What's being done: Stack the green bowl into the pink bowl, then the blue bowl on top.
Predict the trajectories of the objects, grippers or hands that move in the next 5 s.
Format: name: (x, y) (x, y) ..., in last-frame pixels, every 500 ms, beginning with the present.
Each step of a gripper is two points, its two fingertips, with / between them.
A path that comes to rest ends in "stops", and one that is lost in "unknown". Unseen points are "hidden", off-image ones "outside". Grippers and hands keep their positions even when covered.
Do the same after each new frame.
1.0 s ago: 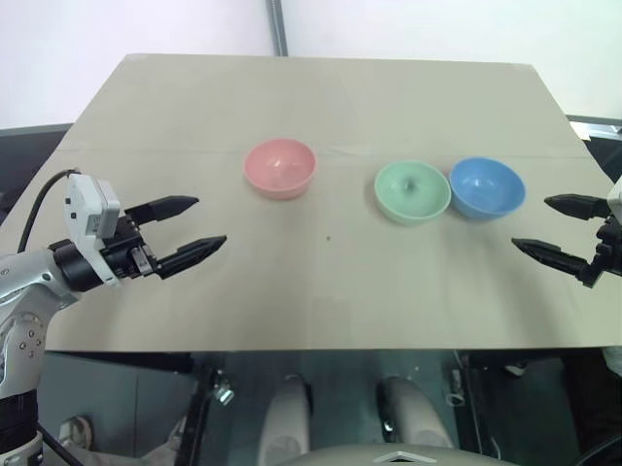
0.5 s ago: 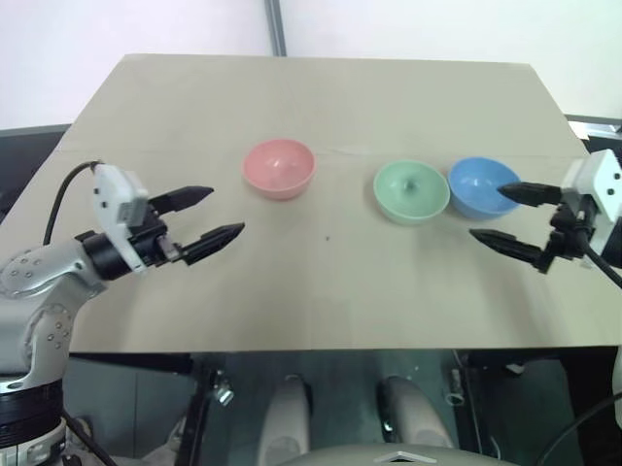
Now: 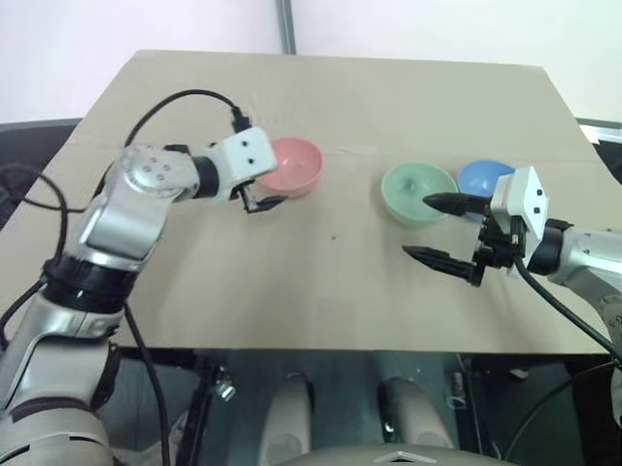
pink bowl: (287, 168) (286, 168) (315, 209) (323, 220) (326, 226) (326, 226) (326, 226) (326, 226) (326, 226) (319, 229) (319, 229)
green bowl: (419, 193) (419, 193) (419, 193) (415, 192) (410, 190) (412, 191) (403, 163) (328, 189) (328, 225) (319, 226) (319, 226)
blue bowl: (494, 190) (494, 190) (494, 190) (489, 189) (483, 186) (487, 187) (495, 187) (501, 188) (501, 188) (491, 185) (465, 162)
left gripper: (275, 167)/(289, 197) (284, 182)/(292, 206) (302, 230)/(305, 246) (297, 221)/(302, 242) (284, 200)/(293, 227) (270, 207)/(285, 231) (257, 210)/(272, 234) (232, 215)/(259, 257) (229, 214)/(256, 254) (259, 207)/(282, 252) (257, 215)/(279, 258)
right gripper: (423, 199)/(402, 248) (431, 209)/(407, 255) (436, 205)/(410, 250) (444, 194)/(419, 236) (452, 181)/(430, 221) (406, 206)/(400, 227) (391, 196)/(385, 207) (327, 224)/(320, 239) (342, 184)/(341, 220) (475, 187)/(460, 205) (457, 182)/(436, 191)

